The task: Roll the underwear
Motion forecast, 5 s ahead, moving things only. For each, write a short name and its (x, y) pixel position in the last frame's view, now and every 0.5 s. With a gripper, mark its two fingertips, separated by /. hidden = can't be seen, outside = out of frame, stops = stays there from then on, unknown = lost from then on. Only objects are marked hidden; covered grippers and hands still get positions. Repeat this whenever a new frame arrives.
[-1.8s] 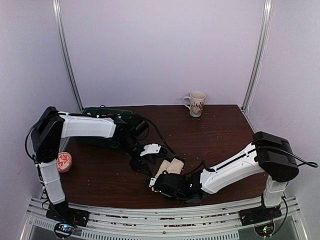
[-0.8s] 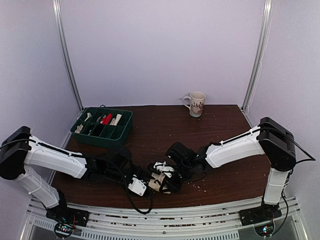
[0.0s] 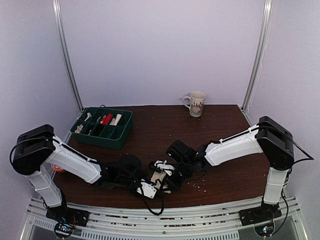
beige underwear: (161, 182) (172, 177) (174, 176) (173, 176) (173, 175) (173, 175) (172, 176) (169, 180) (166, 186) stops
robot's left gripper: (156, 185)/(155, 187) (167, 183)/(166, 185) (167, 182)/(167, 183) (167, 182)/(167, 183) (167, 184)/(166, 185) (165, 179)/(161, 186) (150, 146)/(146, 168) (147, 138)/(146, 162) (152, 174)/(145, 191) (159, 182)/(151, 195) (163, 182)/(160, 191)
robot's right gripper: (161, 189)/(162, 188) (178, 184)/(184, 175) (187, 184)/(195, 172) (180, 199)/(185, 184) (171, 191)/(175, 177) (172, 186)/(174, 181) (172, 188)/(174, 182) (169, 189)/(172, 184) (165, 194)/(166, 192) (167, 192)/(167, 190) (167, 191)/(167, 190)

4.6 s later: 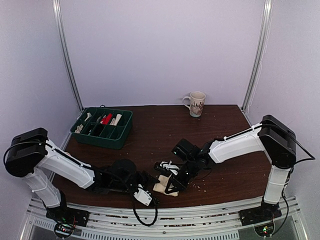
beige underwear: (166, 186) (167, 185) (169, 183) (176, 181) (172, 173) (170, 169) (170, 168) (170, 167) (170, 168) (167, 169) (161, 175)
robot's left gripper: (159, 182)/(152, 195) (163, 183)/(160, 190) (163, 184)/(163, 185) (167, 186)/(166, 187) (168, 179)/(168, 180) (163, 174)/(163, 175) (163, 174)/(163, 174) (163, 174)/(163, 175) (162, 174)/(160, 178) (152, 159)/(149, 176) (139, 140)/(140, 163)
robot's right gripper: (167, 192)/(167, 190) (167, 191)/(167, 190) (168, 189)/(170, 186) (189, 169)/(198, 159) (194, 164)/(208, 151) (184, 177)/(197, 161) (177, 187)/(182, 171) (167, 180)/(170, 167) (169, 176)/(169, 174) (165, 180)/(165, 177) (163, 181)/(164, 178)

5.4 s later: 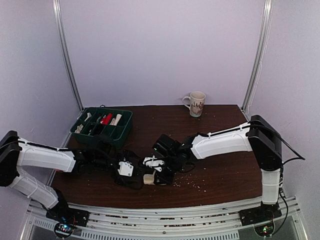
beige underwear: (154, 178) (153, 178) (154, 176) (157, 175) (161, 174) (163, 169) (163, 167) (163, 166) (162, 165) (163, 166) (163, 168)
robot's left gripper: (141, 159)/(136, 181) (149, 176)/(142, 193) (151, 175)/(148, 185) (148, 174)/(146, 179) (153, 176)/(153, 178) (154, 172)/(154, 173) (154, 171)/(154, 172) (154, 171)/(154, 172) (155, 170)/(154, 173) (153, 159)/(149, 173) (157, 165)/(153, 177)
robot's right gripper: (156, 184)/(156, 182) (154, 181)/(154, 180) (154, 180)/(155, 178) (155, 179)/(156, 178) (167, 180)/(171, 174) (183, 171)/(190, 161) (178, 182)/(184, 169) (166, 180)/(169, 167) (166, 172)/(166, 169) (164, 178)/(164, 176) (164, 180)/(165, 177)

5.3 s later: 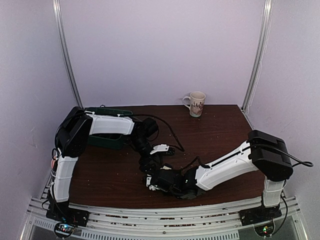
beige underwear: (163, 169) (163, 169) hidden (155, 161) (130, 120) (117, 122) (107, 127) (107, 133) hidden hidden hidden
robot's left gripper: (162, 166)/(157, 178) (166, 170)/(162, 180) (164, 173)/(164, 175) (162, 162)/(161, 165) (133, 119)/(134, 121) (114, 118)/(116, 119) (107, 123)/(109, 124) (109, 134)/(111, 135) (110, 137)/(112, 138) (109, 134)/(113, 137) (107, 130)/(113, 134)
robot's right gripper: (165, 180)/(165, 177) (166, 178)/(166, 175) (167, 177)/(168, 171) (175, 172)/(185, 153) (185, 165)/(201, 148) (185, 168)/(201, 152) (186, 170)/(201, 154) stops

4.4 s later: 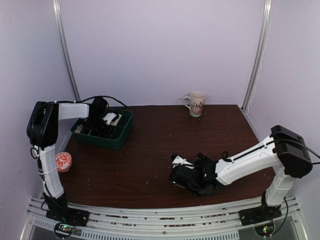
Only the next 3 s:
robot's left gripper: (109, 135)/(113, 137) (107, 131)/(113, 134) (105, 123)/(112, 127) (99, 110)/(112, 119) (95, 113)/(108, 124) (94, 125)/(107, 139) (78, 124)/(96, 134)
robot's right gripper: (186, 171)/(200, 155) (185, 171)/(199, 155) (185, 171)/(199, 155) (185, 171)/(199, 155) (186, 160)/(204, 147) (216, 129)/(235, 128) (221, 131)/(241, 130)

